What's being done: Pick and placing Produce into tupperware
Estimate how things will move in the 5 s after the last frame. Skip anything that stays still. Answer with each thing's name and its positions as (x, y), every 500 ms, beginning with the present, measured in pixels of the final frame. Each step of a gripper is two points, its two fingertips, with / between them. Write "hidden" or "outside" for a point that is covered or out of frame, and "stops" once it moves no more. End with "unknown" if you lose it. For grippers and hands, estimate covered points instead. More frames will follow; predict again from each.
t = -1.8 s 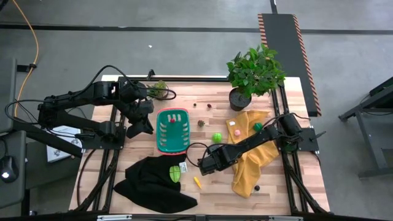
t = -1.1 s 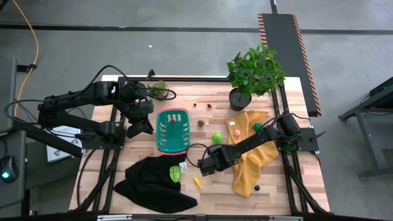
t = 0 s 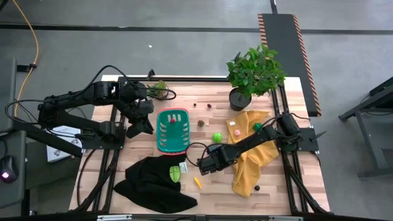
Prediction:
robot's right gripper: (213, 167)/(217, 166) (207, 169)/(211, 167) (193, 166)/(196, 164) (183, 155)/(186, 153) (177, 140)/(179, 138) (177, 134)/(179, 131) (176, 136)/(179, 134) (176, 139)/(179, 136) (176, 138)/(179, 134) (191, 127)/(194, 122) (206, 135)/(210, 130)

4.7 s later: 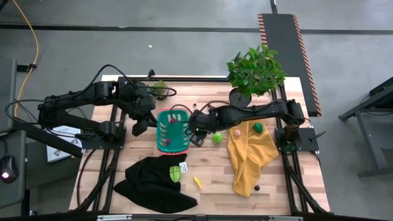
robot's left gripper: (158, 124)/(158, 127) (161, 137)/(160, 140) (164, 149)/(164, 152) (175, 161)/(176, 163) (180, 189)/(178, 193) (182, 178)/(183, 181) (179, 167)/(182, 168) (177, 173)/(177, 173) (186, 182)/(186, 182) (191, 172)/(191, 173) (182, 172)/(182, 172)
robot's right gripper: (197, 131)/(201, 126) (211, 135)/(214, 131) (231, 139)/(235, 134) (247, 167)/(251, 163) (255, 166)/(258, 161) (256, 157)/(260, 153) (259, 148)/(262, 143) (262, 142)/(263, 136) stops

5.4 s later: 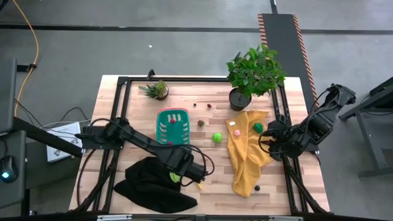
robot's left gripper: (181, 169)/(184, 170) (175, 164)/(182, 166) (173, 170)/(181, 172) (171, 177)/(179, 177) stops

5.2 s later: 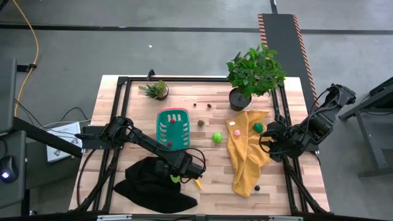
light green leafy toy vegetable: (176, 174) (176, 174) (176, 174) (176, 174) (176, 175) (179, 175) (182, 170) (184, 157) (186, 141) (184, 130) (176, 125)
robot's left gripper: (171, 174)/(180, 175) (171, 174)/(180, 176) (171, 174)/(180, 176) (171, 174)/(180, 175) (171, 174)/(180, 176) (177, 174)/(186, 176) (180, 166)/(190, 170) (182, 151)/(191, 156) (185, 135)/(193, 141) (185, 125)/(191, 132) (177, 122)/(181, 130)

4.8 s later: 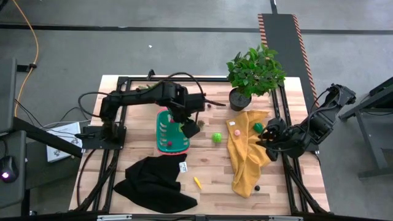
light green leafy toy vegetable: (181, 126) (167, 125) (166, 127) (167, 129) (169, 130) (171, 131) (173, 131) (173, 131) (173, 132) (176, 135) (177, 137)
robot's left gripper: (183, 121)/(188, 129) (165, 122)/(169, 131) (162, 122)/(164, 131) (168, 125)/(168, 134) (172, 128)/(172, 137) (173, 128)/(173, 136) (175, 128)/(175, 136) (175, 127)/(176, 136) (175, 128)/(175, 138) (175, 127)/(175, 138) (177, 125)/(176, 133)
robot's right gripper: (255, 142)/(257, 138) (253, 138)/(255, 134) (250, 130)/(254, 127) (247, 128)/(250, 125) (242, 131)/(246, 128) stops

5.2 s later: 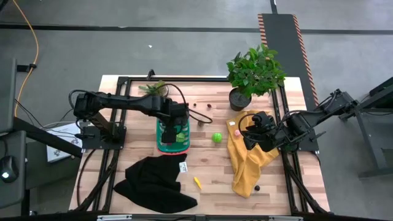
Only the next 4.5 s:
robot's left gripper: (176, 125)/(176, 131) (178, 120)/(178, 125) (174, 116)/(174, 119) (169, 114)/(169, 114) (160, 110)/(160, 110) (154, 111)/(154, 111) (153, 129)/(153, 129) (152, 140)/(152, 140) (153, 145)/(153, 145) (153, 144)/(153, 144)
robot's right gripper: (241, 132)/(245, 128) (241, 132)/(245, 128) (241, 132)/(245, 128) (241, 132)/(245, 129) (237, 138)/(241, 134) (235, 146)/(238, 143) (238, 161)/(240, 159) (246, 172)/(248, 171) (252, 182)/(254, 181) (251, 186)/(255, 185)

